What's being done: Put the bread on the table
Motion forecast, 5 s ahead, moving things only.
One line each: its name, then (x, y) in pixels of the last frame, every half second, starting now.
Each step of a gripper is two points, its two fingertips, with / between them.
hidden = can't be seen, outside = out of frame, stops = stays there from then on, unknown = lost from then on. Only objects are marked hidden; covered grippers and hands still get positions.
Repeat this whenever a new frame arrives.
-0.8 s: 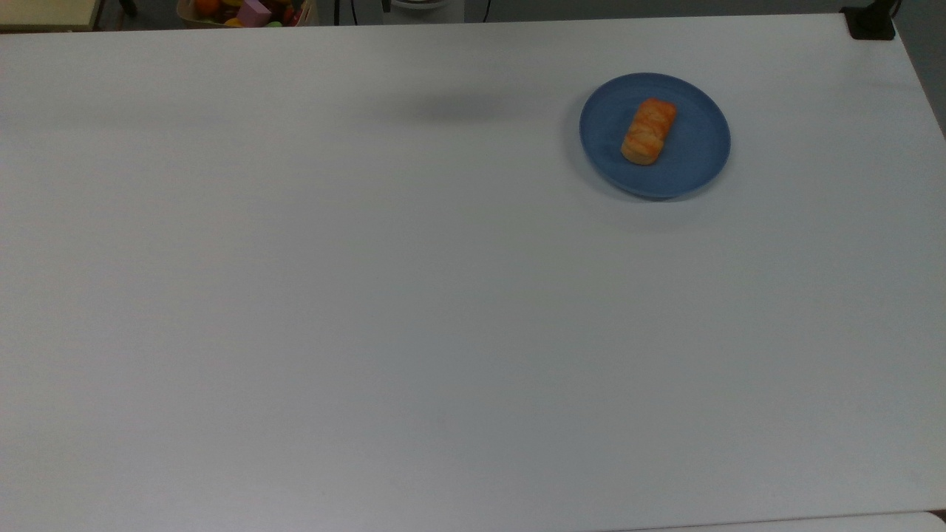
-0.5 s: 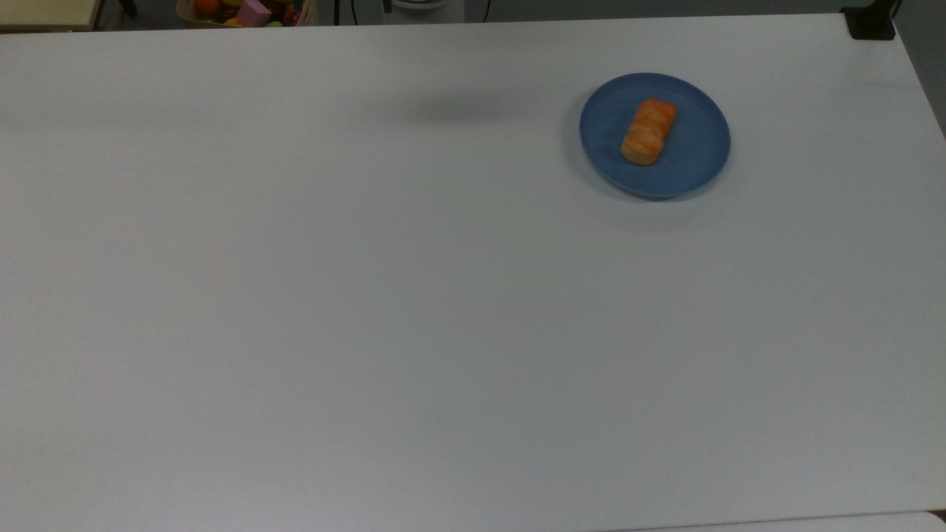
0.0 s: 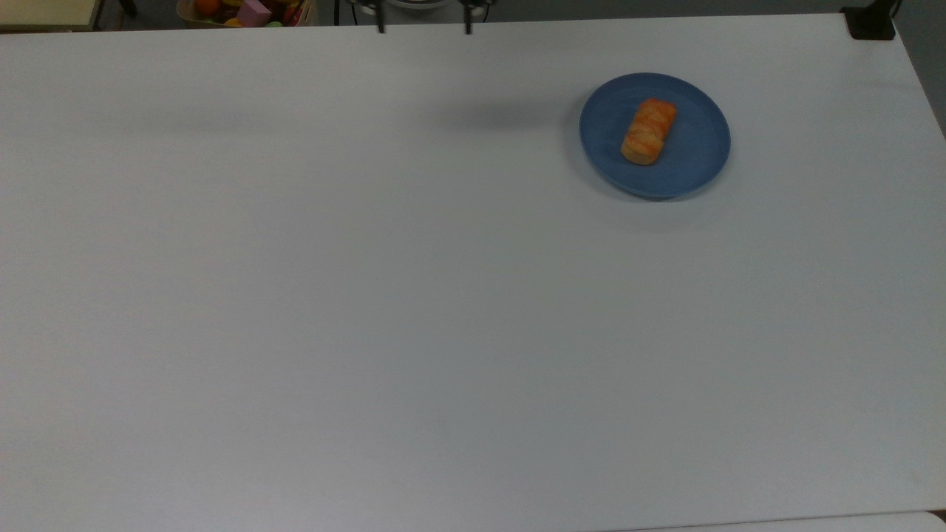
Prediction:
golden bread roll: (649, 132) (649, 132) (649, 132) (649, 132) (649, 132) (652, 132) (664, 127) (671, 145) (676, 211) (676, 267) (671, 285)
black two-finger gripper: (381, 33)/(469, 34) (501, 57)/(579, 63) (589, 84)/(659, 92) (609, 109)/(672, 120) (616, 126)/(676, 138) (632, 134)/(668, 140) (647, 129)/(673, 130) (655, 147)/(683, 145) (660, 215)/(688, 210) (658, 273)/(694, 264) (642, 290)/(705, 276)

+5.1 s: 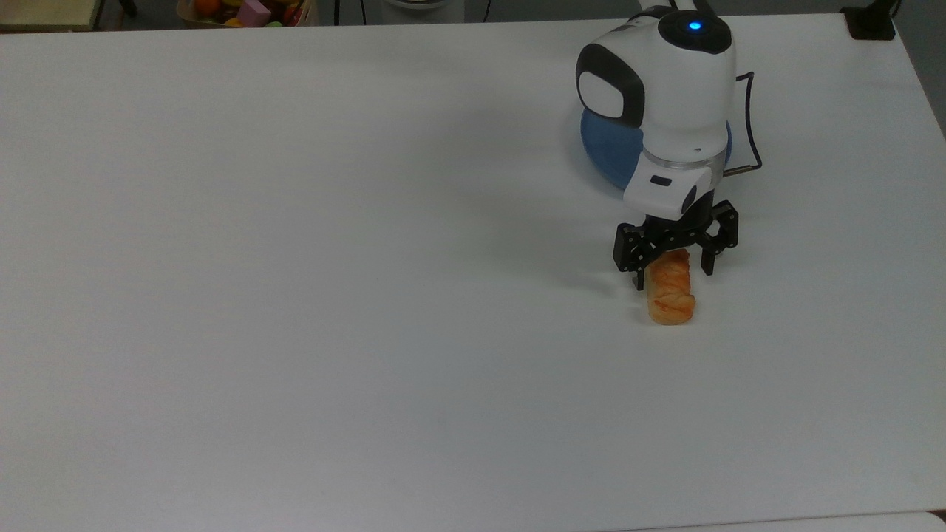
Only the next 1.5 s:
black two-finger gripper: (640, 290)/(708, 275) (625, 276)/(701, 263) (539, 202)/(621, 193) (409, 85)/(497, 78)

